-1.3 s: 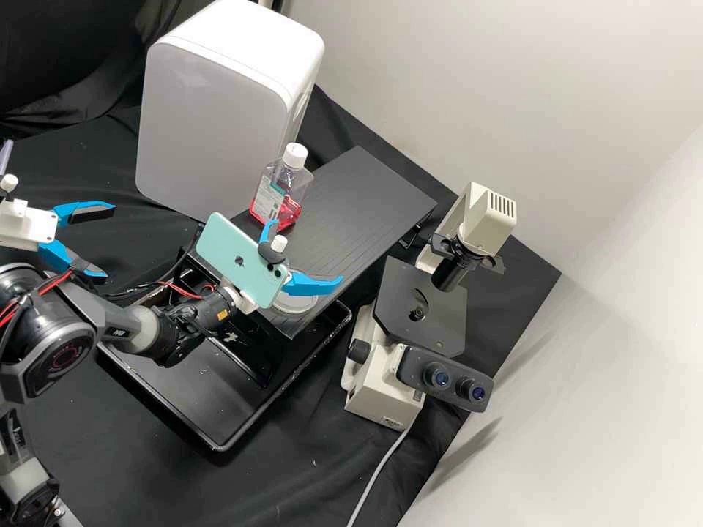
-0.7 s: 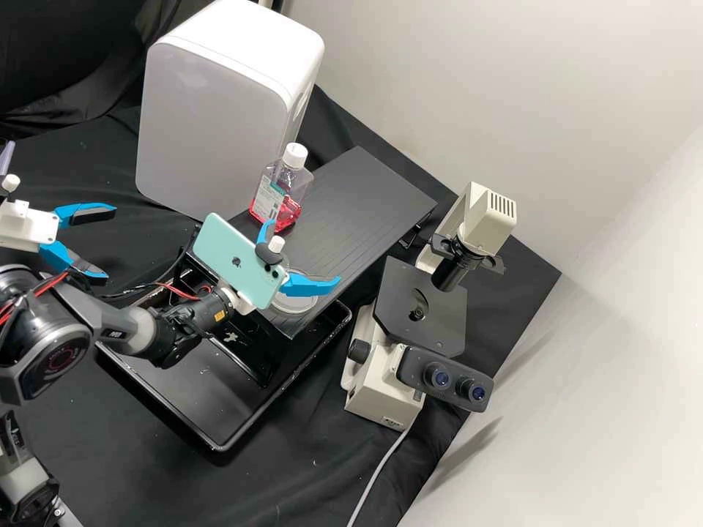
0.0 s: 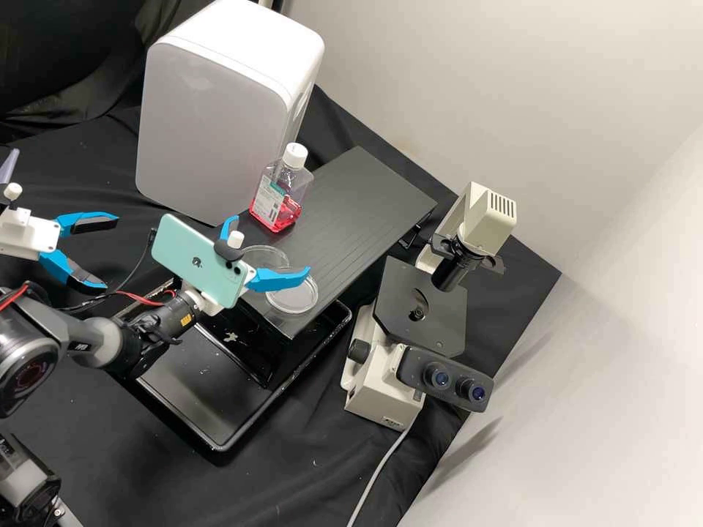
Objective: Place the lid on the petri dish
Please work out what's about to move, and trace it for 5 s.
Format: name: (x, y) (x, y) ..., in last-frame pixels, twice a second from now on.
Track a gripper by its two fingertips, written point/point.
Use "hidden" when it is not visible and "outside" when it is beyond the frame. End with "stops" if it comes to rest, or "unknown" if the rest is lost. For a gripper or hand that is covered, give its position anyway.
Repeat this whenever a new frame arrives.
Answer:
clear petri dish lid: (261, 265) (261, 265) (261, 265) (261, 265) (261, 265) (261, 265) (262, 264) (265, 266) (272, 274) (277, 278) (281, 280)
robot's right gripper: (305, 274)/(234, 221) (295, 289)/(224, 236) (296, 291)/(228, 244) (291, 280)/(241, 246) (288, 278)/(237, 245) (288, 278)/(237, 245) (303, 295)/(255, 255) (304, 306)/(259, 258) (309, 310)/(265, 260) (313, 313)/(268, 265) (320, 317)/(277, 268)

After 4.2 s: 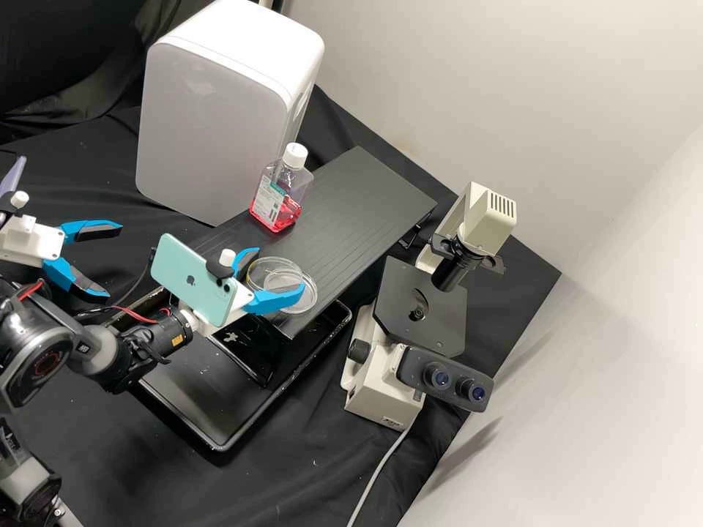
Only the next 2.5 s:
clear petri dish lid: (275, 277) (279, 278) (283, 280) (285, 282) stops
robot's right gripper: (301, 291)/(252, 253) (304, 305)/(258, 257) (308, 311)/(264, 260) (312, 313)/(266, 266) (320, 317)/(277, 268) (324, 329)/(265, 265)

